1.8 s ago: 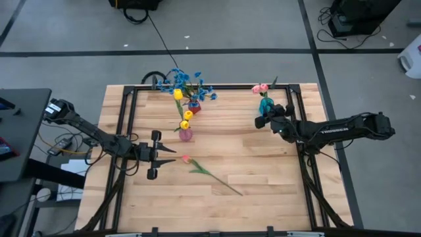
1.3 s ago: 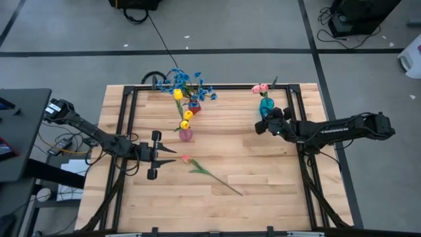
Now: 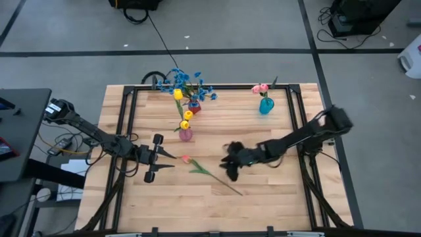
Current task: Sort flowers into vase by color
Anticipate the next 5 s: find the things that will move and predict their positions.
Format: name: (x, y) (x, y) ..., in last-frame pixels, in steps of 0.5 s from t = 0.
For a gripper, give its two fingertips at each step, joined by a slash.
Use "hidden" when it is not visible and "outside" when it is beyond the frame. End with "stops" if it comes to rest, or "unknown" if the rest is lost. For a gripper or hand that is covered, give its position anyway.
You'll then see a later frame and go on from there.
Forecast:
pink tulip: (207, 172) (207, 172) (207, 172) (207, 172) (207, 172) (216, 167) (239, 153) (257, 136) (268, 113) (279, 91) (275, 78)
robot's right gripper: (220, 165)/(221, 160) (210, 175)/(212, 169) (209, 177)/(211, 171) (208, 177)/(210, 171) (213, 180)/(215, 174) (215, 175)/(215, 175) (227, 162)/(228, 162) (265, 150)/(265, 149) (285, 140)/(285, 140) (283, 104)/(283, 104) (282, 85)/(282, 85)

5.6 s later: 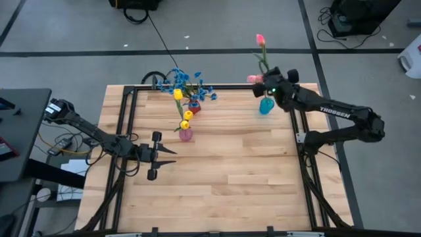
pink tulip: (264, 64) (271, 66) (271, 73) (266, 84) (263, 89) (259, 92) (253, 98) (251, 103) (252, 110) (251, 107) (250, 105)
blue glass vase: (266, 106) (266, 106) (266, 106) (266, 109) (264, 114) (259, 117) (255, 120) (254, 120) (252, 118) stops
pink tulip: (263, 89) (263, 88) (263, 89) (263, 91) (261, 93) (256, 95) (250, 100) (248, 106) (252, 116) (259, 112) (265, 107)
pale pink tulip: (258, 89) (258, 87) (259, 87) (259, 91) (257, 91) (252, 94) (246, 99) (244, 107) (247, 119) (257, 116) (265, 113)
robot's left gripper: (177, 154)/(176, 161) (177, 154)/(176, 161) (177, 152)/(177, 159) (177, 152)/(177, 159) (177, 152)/(177, 158) (177, 151)/(177, 158) (177, 151)/(177, 158) (177, 150)/(177, 157) (175, 143)/(176, 150) (175, 142)/(175, 149) (168, 142)/(168, 149)
robot's right gripper: (269, 73)/(269, 73) (270, 74)/(270, 74) (271, 81)/(271, 81) (265, 91)/(266, 91) (262, 98)/(262, 98) (259, 101)/(259, 101) (254, 106)/(255, 106) (252, 110)/(254, 108) (253, 114)/(257, 109) (254, 113)/(259, 109) (258, 117)/(262, 112)

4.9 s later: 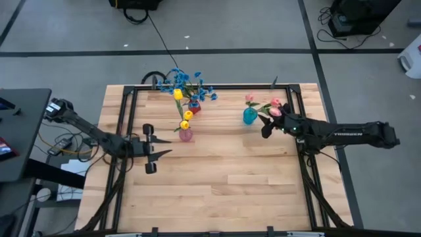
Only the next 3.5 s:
robot's left gripper: (171, 142)/(172, 149) (160, 139)/(160, 146) (151, 131)/(151, 138) (156, 139)/(156, 146) (159, 142)/(159, 148) stops
robot's right gripper: (258, 115)/(263, 110) (261, 119)/(264, 114) (268, 120)/(271, 115) (264, 126)/(265, 121) stops

